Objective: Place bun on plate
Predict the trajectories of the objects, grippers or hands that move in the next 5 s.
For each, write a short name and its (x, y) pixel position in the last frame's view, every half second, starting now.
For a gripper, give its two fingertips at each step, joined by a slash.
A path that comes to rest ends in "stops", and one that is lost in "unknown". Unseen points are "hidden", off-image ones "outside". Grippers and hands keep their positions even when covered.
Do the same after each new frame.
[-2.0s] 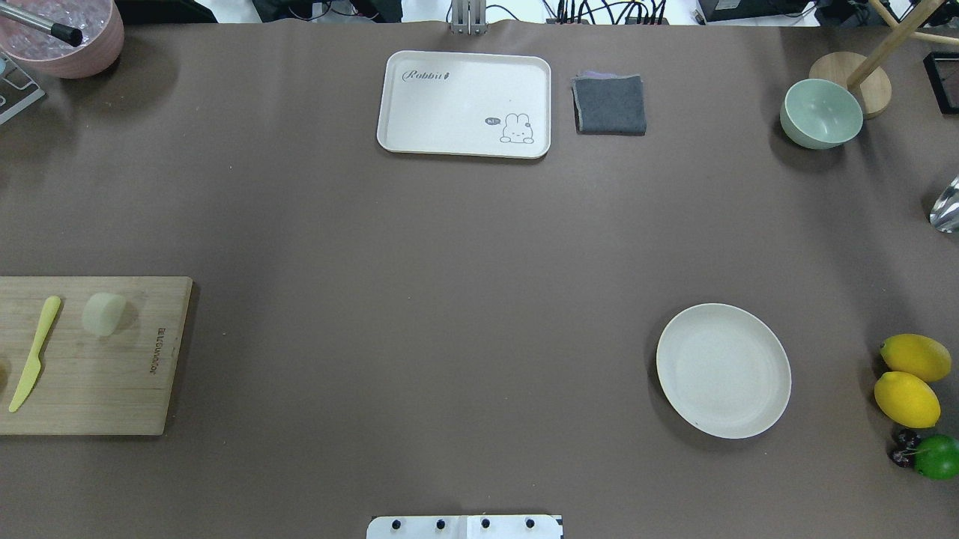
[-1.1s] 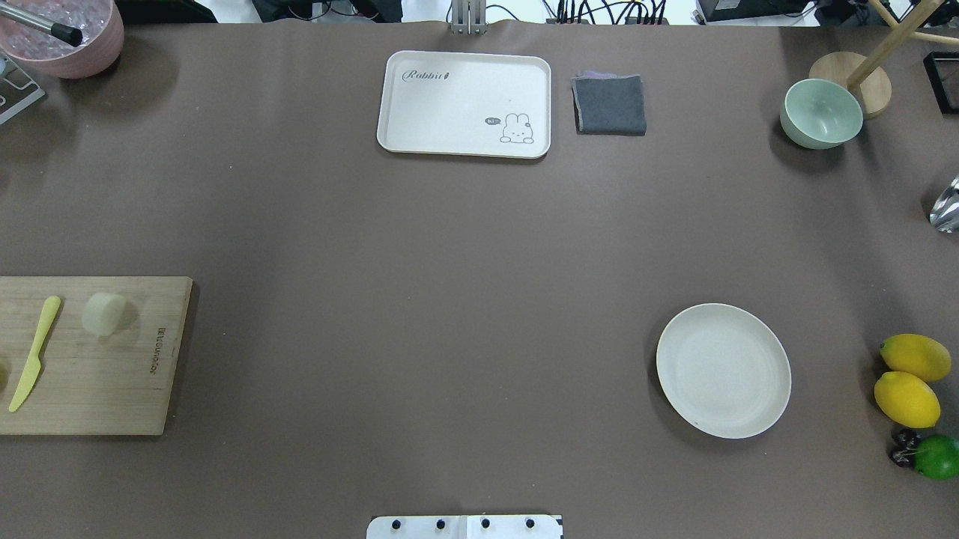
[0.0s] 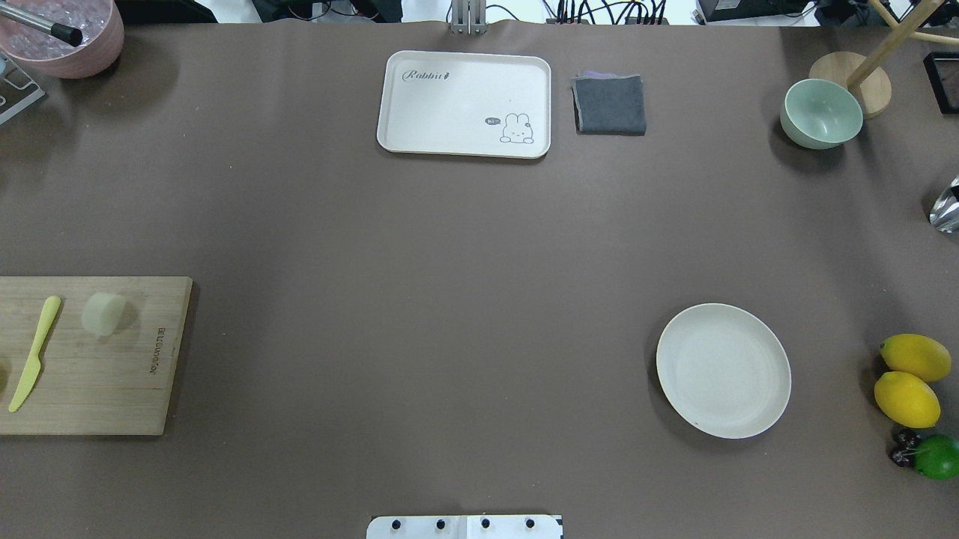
round white plate: (724, 370) (724, 370) (724, 370) (724, 370) (724, 370) (721, 369) (715, 367) (688, 347) (637, 322) (507, 291) (465, 289)
robot's left gripper: outside outside outside outside outside outside outside outside outside outside/(56, 216) (48, 270)/(105, 275)
robot's right gripper: outside (951, 209)/outside (886, 225)/(934, 223) (778, 274)/(824, 276) (748, 320)/(785, 318) (752, 337)/(784, 334) (758, 343)/(771, 342) (745, 337)/(748, 337) (656, 301)/(658, 301) (561, 293)/(564, 293) (527, 293)/(529, 293)

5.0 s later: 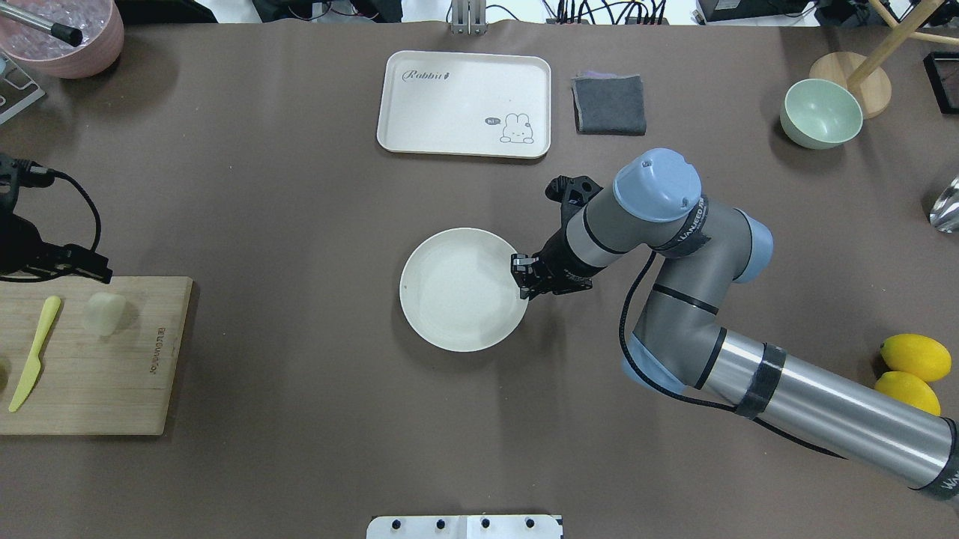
round white plate: (465, 289) (461, 297) (457, 305) stops
pale steamed bun: (103, 313) (103, 313) (103, 313) (100, 314) (102, 314) (225, 265) (360, 286) (399, 298) (438, 310) (450, 313) (450, 313)
robot's left gripper: (48, 270)/(105, 275) (76, 306)/(129, 310) (81, 309)/(125, 313) (86, 313)/(113, 316) (108, 308)/(125, 309) (225, 257)/(242, 255) (381, 293)/(399, 291) (439, 311)/(459, 309) (436, 311)/(472, 308) (358, 275)/(419, 275) (104, 154)/(164, 176)
robot's right gripper: (527, 293)/(529, 293) (521, 303)/(523, 304) (517, 311)/(520, 311) (505, 303)/(539, 309) (509, 280)/(559, 290) (585, 235)/(634, 248) (685, 223)/(732, 229) (709, 226)/(756, 230) (710, 228)/(756, 233) (740, 204)/(786, 209) (876, 163)/(928, 157)

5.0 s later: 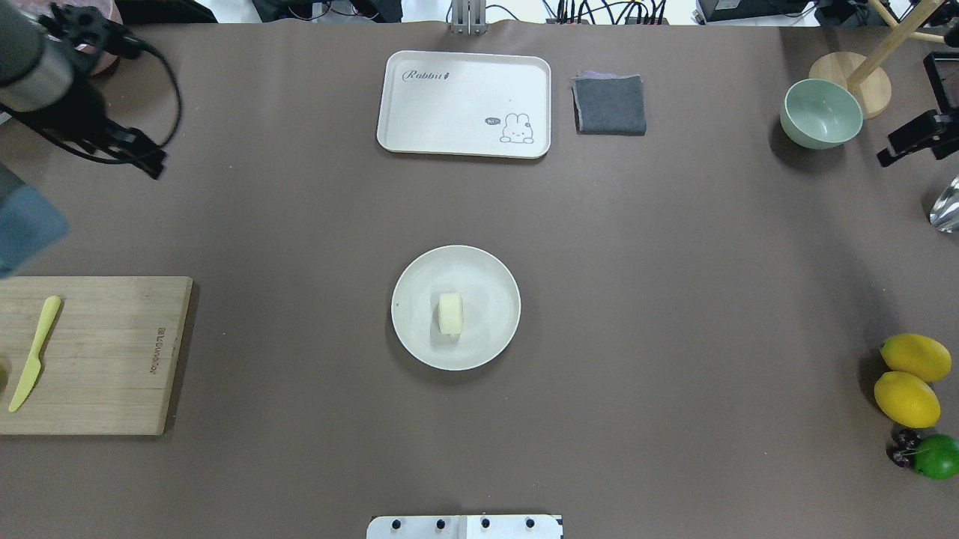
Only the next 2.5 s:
robot's left gripper: (104, 154)/(164, 176) outside outside outside stops
robot's right gripper: (876, 163)/(928, 157) outside outside stops

